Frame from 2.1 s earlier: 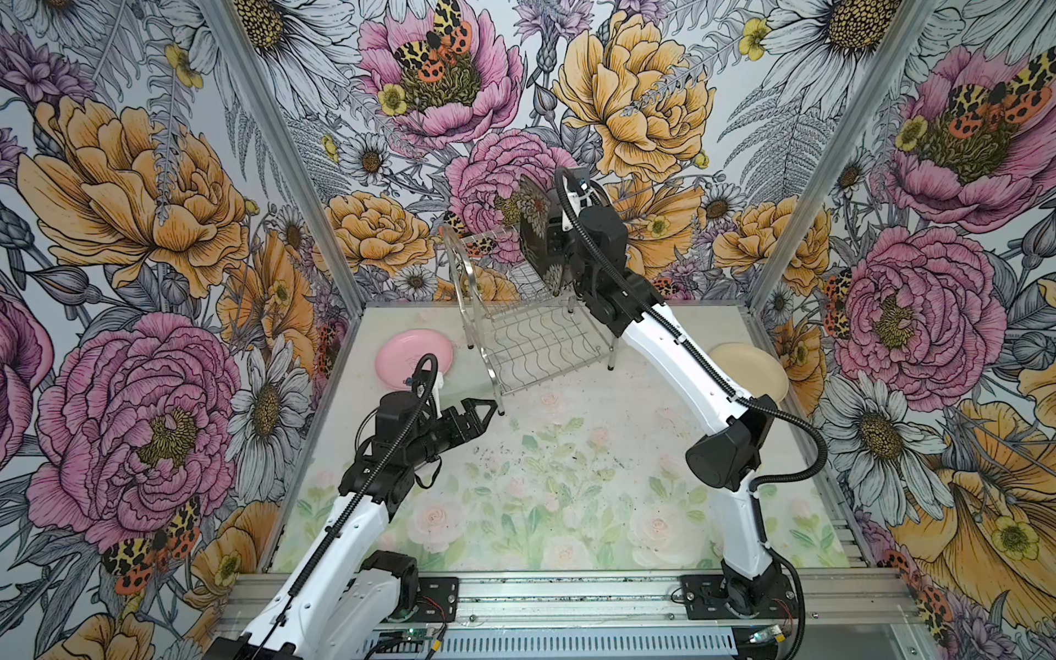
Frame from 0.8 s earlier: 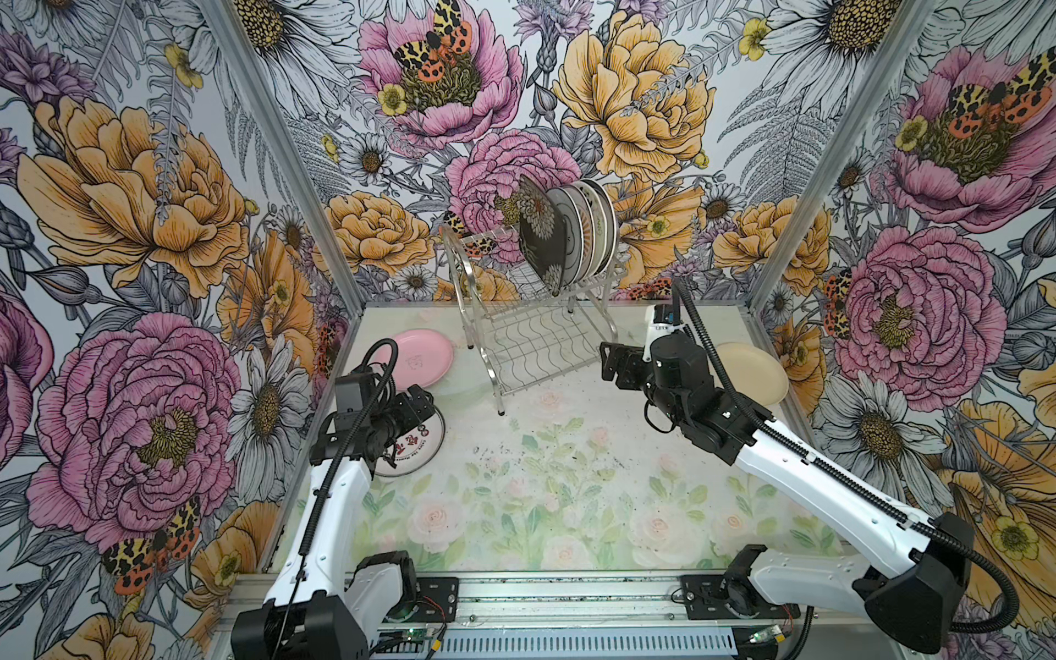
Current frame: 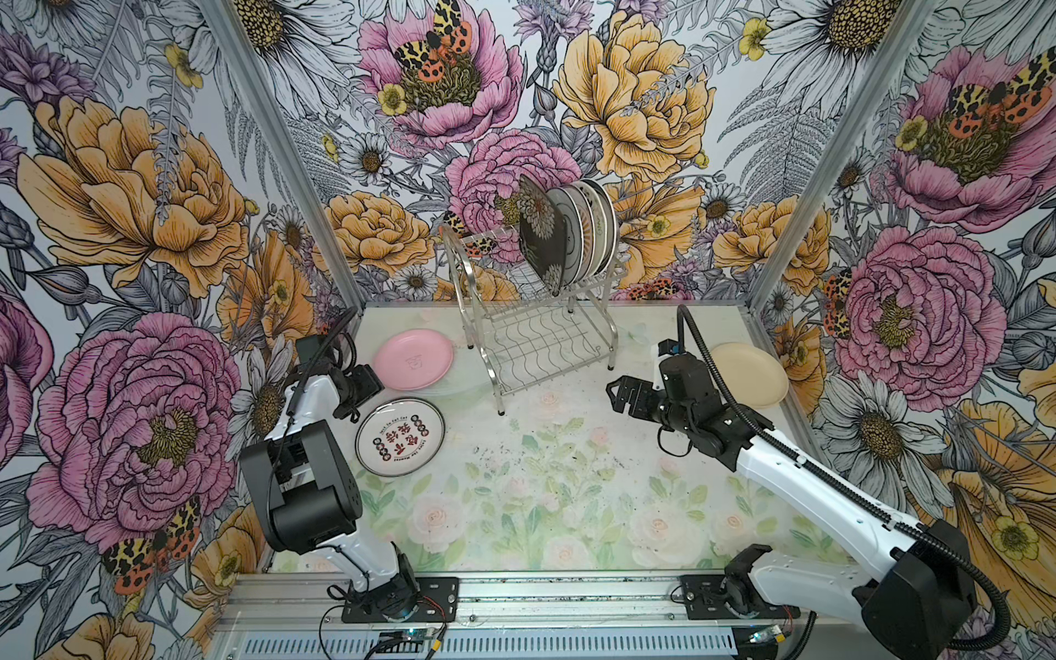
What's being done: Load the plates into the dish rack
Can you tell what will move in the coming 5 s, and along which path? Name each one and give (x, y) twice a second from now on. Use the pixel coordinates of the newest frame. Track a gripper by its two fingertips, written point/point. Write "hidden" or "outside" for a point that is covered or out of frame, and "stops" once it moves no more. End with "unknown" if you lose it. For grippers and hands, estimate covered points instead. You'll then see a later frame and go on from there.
white plate with red characters: (401, 436) (401, 436) (401, 436) (437, 463) (450, 474) (479, 479) (507, 484) (530, 488) (531, 488) (533, 488) (540, 484)
left gripper: (378, 375)/(381, 391) (375, 383)/(378, 399) (381, 393)/(378, 408) (421, 409)/(415, 429) (421, 417)/(408, 439) (454, 430)/(446, 450) (488, 442)/(484, 460) (513, 456)/(512, 472) (505, 476)/(501, 488) stops
right gripper: (606, 386)/(614, 408) (609, 386)/(617, 408) (614, 384)/(622, 406) (616, 387)/(626, 410) (622, 394)/(632, 417) (624, 396)/(634, 419) (627, 398)/(637, 421) (628, 400)/(638, 423) (624, 404)/(634, 425) stops

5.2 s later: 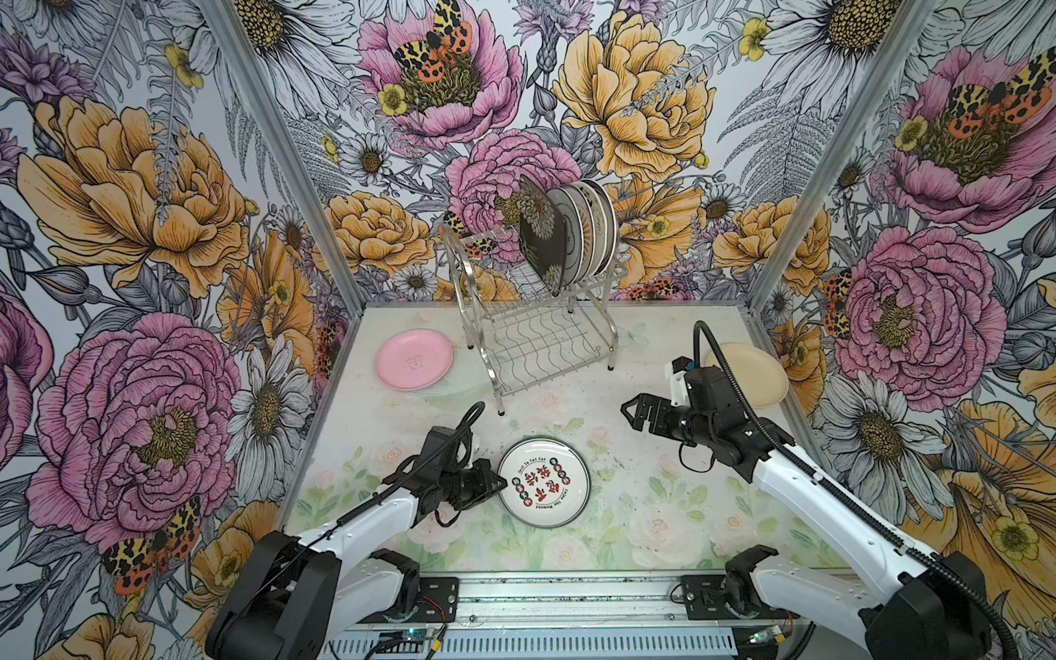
white plate with red characters: (543, 482) (546, 454) (558, 437) (561, 434) (563, 431) (552, 368) (541, 305) (531, 245) (522, 233) (530, 234) (536, 241)
left gripper: (507, 479)/(502, 488) (508, 455)/(503, 464) (520, 437)/(515, 446) (523, 434)/(518, 442) (528, 427)/(523, 437) (519, 423)/(511, 436) (510, 418)/(499, 434) (502, 414)/(488, 432) stops
right gripper: (620, 406)/(634, 427) (599, 422)/(610, 437) (581, 422)/(589, 436) (581, 419)/(589, 432) (581, 417)/(587, 427) (568, 366)/(575, 376) (556, 315)/(563, 324) (543, 267)/(550, 275) (524, 259)/(532, 264) stops

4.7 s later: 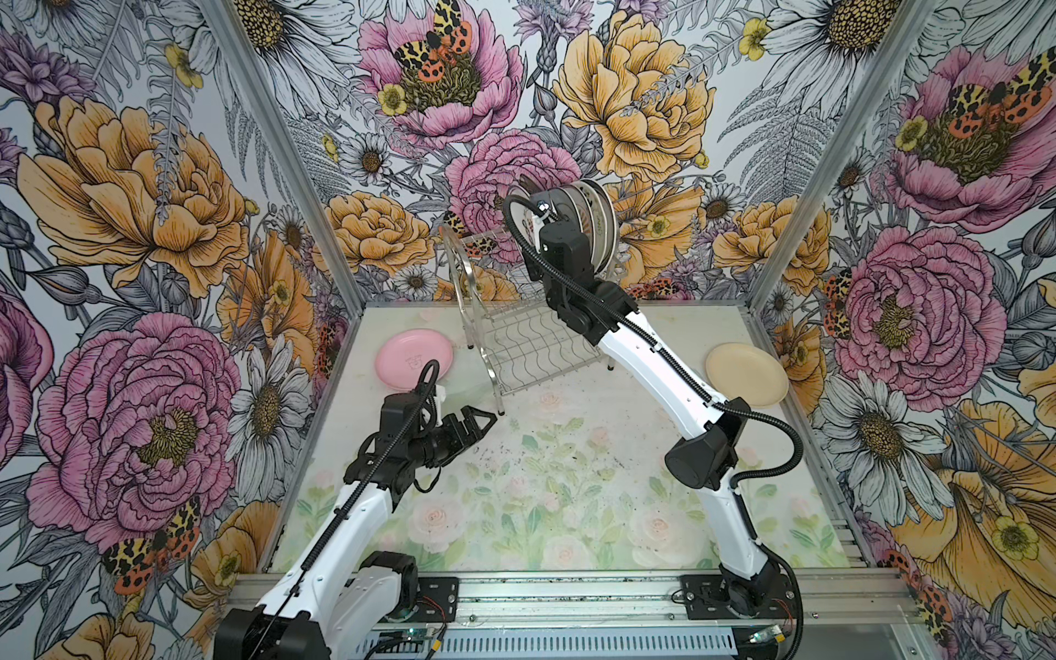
cream plate: (746, 375) (746, 375) (746, 375) (746, 375) (746, 375) (746, 375) (746, 375) (746, 375) (744, 375) (741, 378) (727, 385)
left gripper: (497, 416)/(485, 434) (495, 419)/(483, 437) (495, 421)/(483, 439) (499, 422)/(488, 441) (508, 428)/(496, 447) (521, 436)/(508, 455) (526, 434)/(513, 454) (528, 433)/(515, 452) (531, 429)/(517, 447) (532, 425)/(519, 442) (528, 422)/(515, 439)
right gripper: (531, 262)/(540, 267) (528, 266)/(538, 269) (526, 267)/(539, 271) (534, 272)/(549, 277) (591, 301)/(597, 322) (681, 329)/(677, 356) (703, 349)/(697, 371) (706, 356)/(701, 376) (699, 358)/(694, 379) (690, 360)/(685, 382) (671, 367)/(666, 389)

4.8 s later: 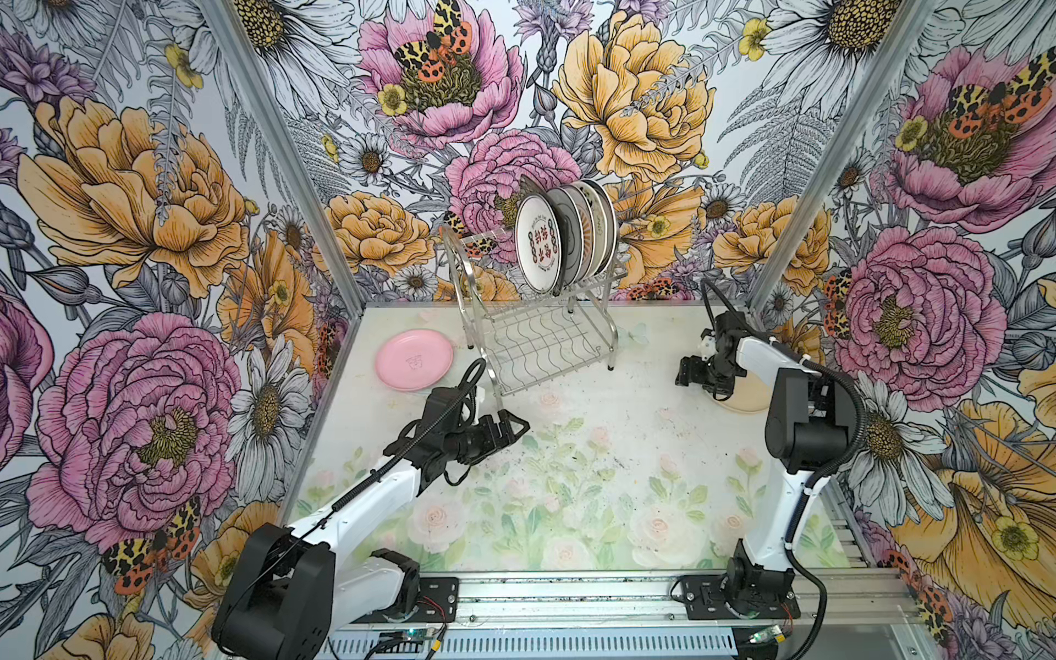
cream plate: (736, 381) (716, 389) (710, 389) (708, 389) (704, 389) (700, 389) (683, 389) (638, 392) (585, 413) (565, 417) (563, 412)
left gripper: (530, 424)/(516, 441) (526, 420)/(513, 437) (521, 419)/(508, 434) (520, 421)/(507, 435) (519, 420)/(506, 436) (519, 420)/(505, 436) (521, 419)/(508, 435) (529, 418)/(518, 433) (536, 412)/(527, 425) stops
right gripper: (681, 361)/(676, 384) (659, 373)/(654, 395) (718, 358)/(710, 380) (747, 377)/(737, 398) (745, 380)/(736, 398) (740, 383)/(733, 397) (725, 386)/(719, 397) (685, 391)/(681, 402) (633, 400)/(629, 412) (612, 399)/(609, 411) (594, 395)/(598, 403)

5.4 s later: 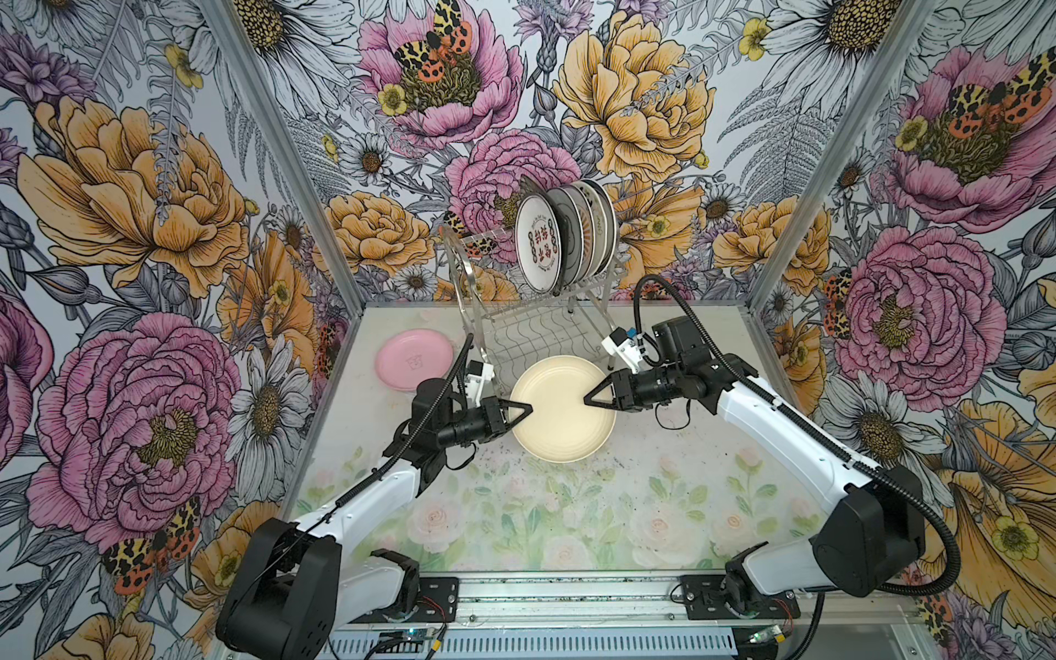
cream plate: (563, 409) (563, 406) (575, 372) (579, 295) (543, 240) (519, 230) (516, 232) (520, 239) stops
left gripper: (533, 406)/(528, 416) (536, 403)/(531, 414) (510, 400)/(502, 416) (502, 405)/(491, 424) stops
right gripper: (584, 398)/(589, 404) (586, 398)/(591, 404) (602, 365)/(607, 373) (608, 295)/(613, 304) (563, 260)/(569, 269) (527, 257)/(535, 263) (520, 260)/(528, 265) (523, 264)/(531, 269) (521, 267)/(530, 272) stops

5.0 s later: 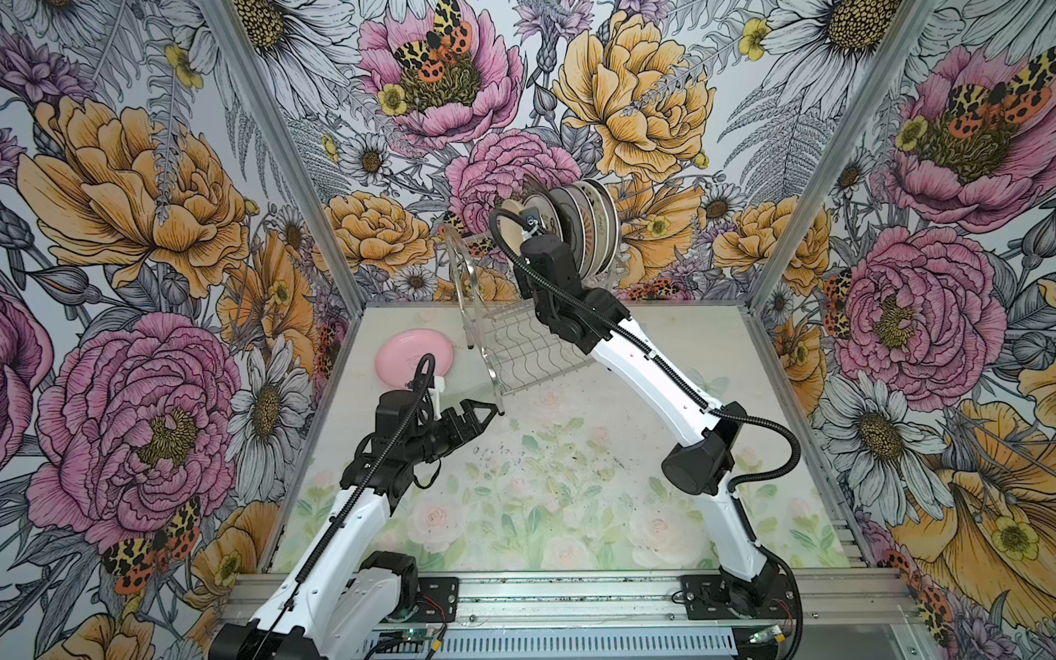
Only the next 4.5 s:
pink plate: (414, 358) (414, 358) (414, 358) (414, 358) (414, 358) (414, 358) (417, 357) (427, 356) (428, 364) (422, 381)
left gripper: (497, 404)/(485, 427) (485, 406)/(475, 427) (460, 398)/(450, 419) (431, 383)/(422, 403) (418, 377)/(407, 398) (413, 371)/(402, 392) (411, 368)/(404, 384) (410, 364)/(403, 379) (407, 369)/(401, 384) (399, 388)/(393, 403)
right gripper: (516, 274)/(531, 279) (541, 282)/(554, 290) (587, 317)/(591, 350) (609, 344)/(610, 377) (630, 351)/(628, 383) (636, 353)/(635, 384) (639, 352)/(637, 383) (639, 351)/(636, 383) (632, 354)/(631, 385) (617, 358)/(619, 388)

